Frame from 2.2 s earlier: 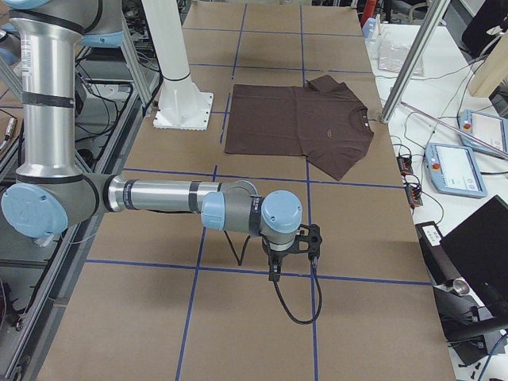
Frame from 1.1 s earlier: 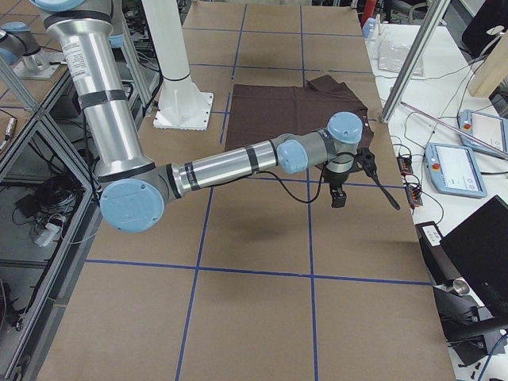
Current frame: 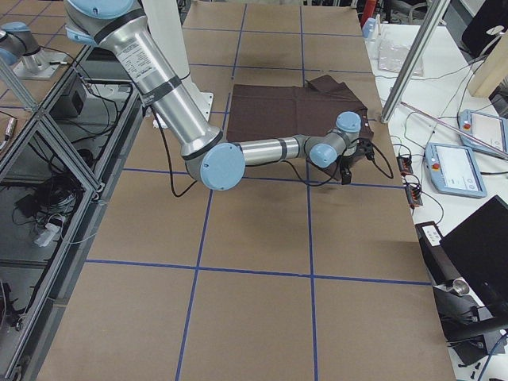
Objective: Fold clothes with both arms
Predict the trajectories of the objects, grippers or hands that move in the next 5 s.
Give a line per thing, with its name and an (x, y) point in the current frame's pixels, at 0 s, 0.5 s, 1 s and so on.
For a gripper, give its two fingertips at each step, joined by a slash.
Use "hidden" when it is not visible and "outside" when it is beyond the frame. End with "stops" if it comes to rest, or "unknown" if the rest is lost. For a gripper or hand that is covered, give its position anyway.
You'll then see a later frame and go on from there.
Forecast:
robot's left gripper: outside/(305, 5) outside/(305, 5) outside/(305, 5) outside/(305, 5) outside/(305, 5) outside/(305, 5) outside/(306, 5) outside/(311, 6) (323, 23)/(321, 31) (322, 55)/(324, 62) (324, 67)/(326, 75)
robot's right gripper: (339, 167)/(344, 184) (335, 167)/(339, 184) (333, 168)/(337, 182) (335, 173)/(336, 177) (339, 163)/(339, 163) (336, 136)/(336, 137) (329, 132)/(329, 133) (326, 123)/(330, 135) (324, 115)/(326, 131) (317, 121)/(318, 137) (316, 124)/(316, 140)

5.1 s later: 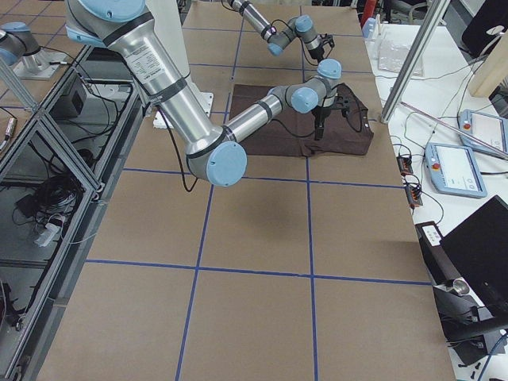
robot's left gripper: (325, 68)/(327, 76) (326, 70)/(328, 78) (326, 72)/(328, 80) (326, 73)/(328, 79) (328, 77)/(328, 77) (330, 74)/(330, 74) (330, 90)/(330, 90) (331, 97)/(331, 97) (332, 98)/(332, 98) (329, 93)/(333, 99) (311, 76)/(314, 83)
robot's right gripper: (316, 124)/(316, 140) (316, 125)/(316, 140) (316, 125)/(316, 141) (316, 125)/(316, 141) (316, 125)/(316, 141) (316, 125)/(316, 141) (316, 125)/(315, 140) (314, 124)/(313, 140) (314, 125)/(313, 141) (313, 126)/(312, 142) (286, 132)/(283, 147)

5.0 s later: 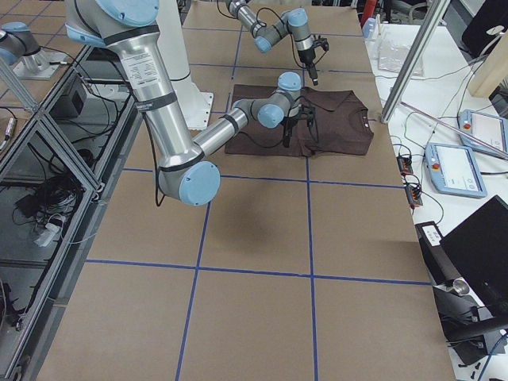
robot's left gripper: (312, 78)/(315, 85) (300, 59)/(303, 67) (299, 57)/(301, 64) (299, 57)/(301, 64) (298, 57)/(300, 64) (298, 57)/(301, 64) (298, 57)/(300, 64) (272, 65)/(275, 73) (236, 74)/(241, 81) (232, 80)/(238, 89) (232, 81)/(237, 89)
robot's right gripper: (289, 131)/(286, 147) (248, 134)/(243, 148) (231, 142)/(225, 155) (228, 145)/(222, 158) (226, 148)/(223, 155) (224, 148)/(224, 150) (225, 147)/(225, 147) (228, 139)/(228, 139) (231, 138)/(231, 138) stops

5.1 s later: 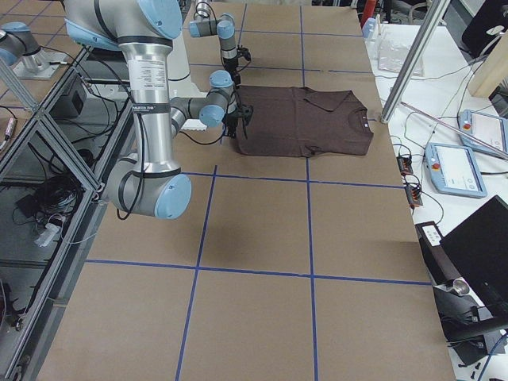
dark brown T-shirt: (299, 121) (299, 121) (299, 121) (295, 120) (278, 115) (273, 113) (281, 114) (291, 114) (302, 115) stops
robot's left gripper: (233, 82)/(237, 89) (233, 83)/(237, 89) (235, 86)/(235, 87) (234, 82)/(234, 82) (221, 68)/(221, 68) (212, 60)/(212, 60) (239, 54)/(239, 54) (281, 48)/(281, 48) (309, 61)/(309, 61) (316, 69)/(316, 70) (318, 70)/(318, 71)
robot's right gripper: (234, 137)/(234, 138) (234, 137)/(234, 137) (234, 137)/(234, 137) (232, 132)/(232, 132) (213, 124)/(213, 125) (206, 118)/(206, 118) (243, 112)/(243, 112) (287, 116)/(287, 116) (322, 123)/(322, 123) (336, 129)/(336, 129) (338, 132)/(338, 132)

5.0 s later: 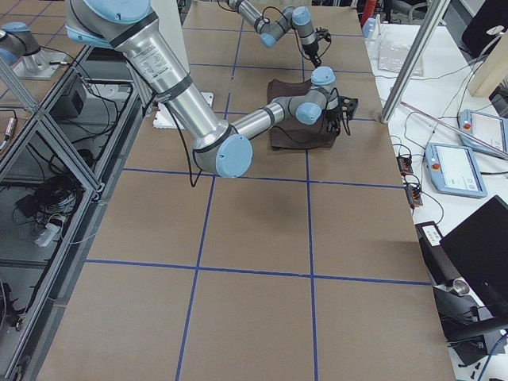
dark brown T-shirt: (304, 115) (304, 115) (304, 115) (304, 115) (304, 115) (304, 115) (300, 117) (283, 127) (265, 136) (257, 139) (248, 141)
robot's left gripper: (318, 70)/(318, 71) (319, 71)/(319, 71) (317, 66)/(322, 73) (313, 60)/(320, 67) (312, 58)/(318, 66) (311, 58)/(318, 66) (311, 58)/(318, 66) (311, 58)/(318, 66) (311, 58)/(318, 65) (306, 60)/(313, 68) (268, 81)/(275, 88)
robot's right gripper: (338, 132)/(338, 132) (339, 128)/(339, 128) (336, 126)/(332, 137) (297, 136)/(292, 152) (276, 138)/(271, 153) (276, 140)/(272, 153) (276, 145)/(276, 147) (267, 145)/(267, 145) (216, 150)/(216, 150) (186, 144)/(186, 150) (217, 123)/(214, 140)

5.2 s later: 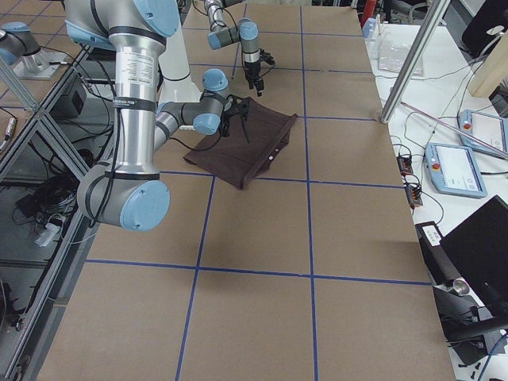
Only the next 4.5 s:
robot's left gripper: (251, 90)/(258, 97) (240, 96)/(247, 102) (242, 99)/(245, 102) (247, 99)/(247, 99) (267, 90)/(267, 90) (266, 88)/(269, 92) (247, 93)/(255, 101) (245, 96)/(254, 104) (248, 101)/(251, 103) (250, 101)/(250, 101)
robot's right gripper: (232, 116)/(228, 134) (240, 112)/(237, 130) stops

